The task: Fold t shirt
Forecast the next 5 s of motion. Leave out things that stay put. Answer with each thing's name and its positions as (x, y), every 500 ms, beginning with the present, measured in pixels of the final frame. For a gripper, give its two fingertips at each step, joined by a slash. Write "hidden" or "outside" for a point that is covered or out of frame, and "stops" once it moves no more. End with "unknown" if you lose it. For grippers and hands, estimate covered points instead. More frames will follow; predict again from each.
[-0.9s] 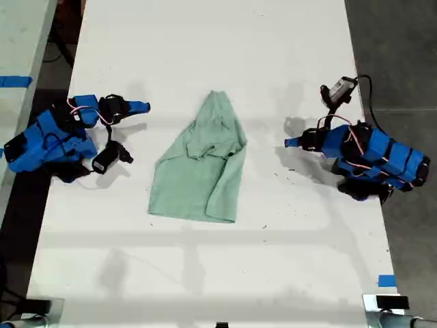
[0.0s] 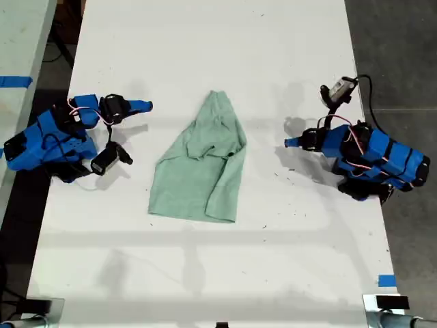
robot's left gripper: (152, 106)/(152, 106) (169, 132)/(174, 132) (159, 170)/(171, 173) (158, 184)/(171, 184) (164, 188)/(165, 188) (175, 185)/(176, 185) (209, 194)/(216, 197) (209, 182)/(217, 184) (149, 107)/(149, 107) (152, 111)/(153, 111) (147, 115)/(148, 113)

